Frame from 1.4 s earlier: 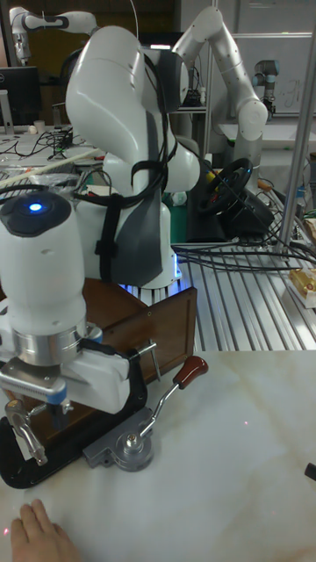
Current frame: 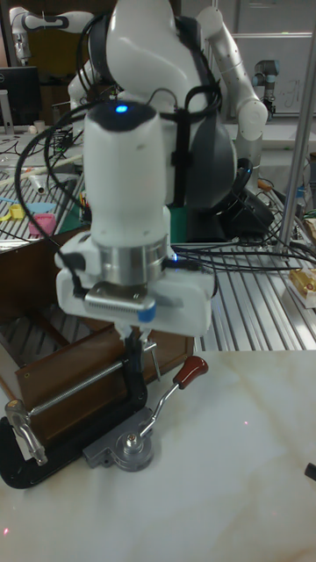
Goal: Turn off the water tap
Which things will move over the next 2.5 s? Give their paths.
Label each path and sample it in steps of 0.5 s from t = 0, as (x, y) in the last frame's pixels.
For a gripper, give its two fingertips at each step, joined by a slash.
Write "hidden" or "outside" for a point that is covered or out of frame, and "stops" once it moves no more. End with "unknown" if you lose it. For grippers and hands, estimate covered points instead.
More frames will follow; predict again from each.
robot gripper: (132, 371)/(139, 372) (130, 347)/(138, 349) (129, 318)/(136, 319) (127, 289)/(134, 289) (122, 286)/(130, 286) (118, 284)/(125, 284)

